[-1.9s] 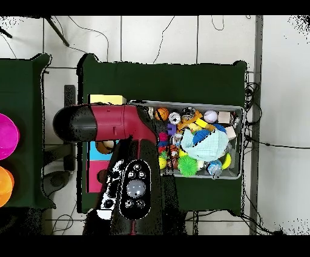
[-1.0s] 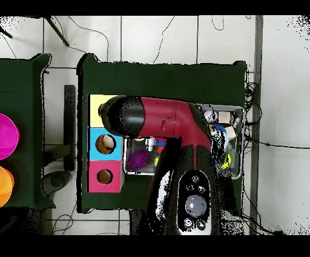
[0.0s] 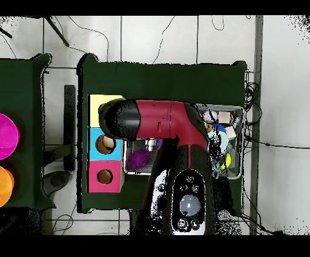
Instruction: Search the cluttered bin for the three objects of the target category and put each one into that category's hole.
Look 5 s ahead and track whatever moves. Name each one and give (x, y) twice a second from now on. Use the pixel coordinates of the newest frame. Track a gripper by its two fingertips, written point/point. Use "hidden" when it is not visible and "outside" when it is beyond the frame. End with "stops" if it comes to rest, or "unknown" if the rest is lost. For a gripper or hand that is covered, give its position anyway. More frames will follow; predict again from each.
gripper: (143, 114)/(155, 114) (148, 114)/(148, 114) (143, 115)/(143, 115) (119, 111)/(119, 111) (108, 105)/(108, 105) (113, 104)/(113, 104) (113, 109)/(113, 109) (103, 110)/(103, 110) (102, 110)/(102, 110) (105, 111)/(105, 111) (108, 110)/(108, 110)

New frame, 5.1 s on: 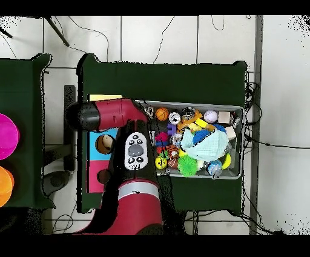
gripper: (109, 109)/(109, 109) (113, 108)/(113, 108) (112, 107)/(112, 107) (110, 111)/(110, 111) (110, 110)/(110, 110) (112, 114)/(112, 114) stops

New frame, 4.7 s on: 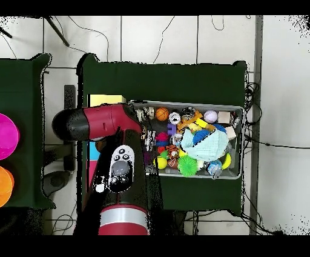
gripper: (110, 116)/(110, 116) (110, 116)/(110, 116) (110, 115)/(110, 115) (110, 115)/(110, 115) (110, 114)/(110, 114) (113, 106)/(113, 106) (114, 105)/(114, 105) (109, 116)/(109, 116) (106, 115)/(106, 115) (111, 118)/(111, 118) (132, 118)/(132, 118)

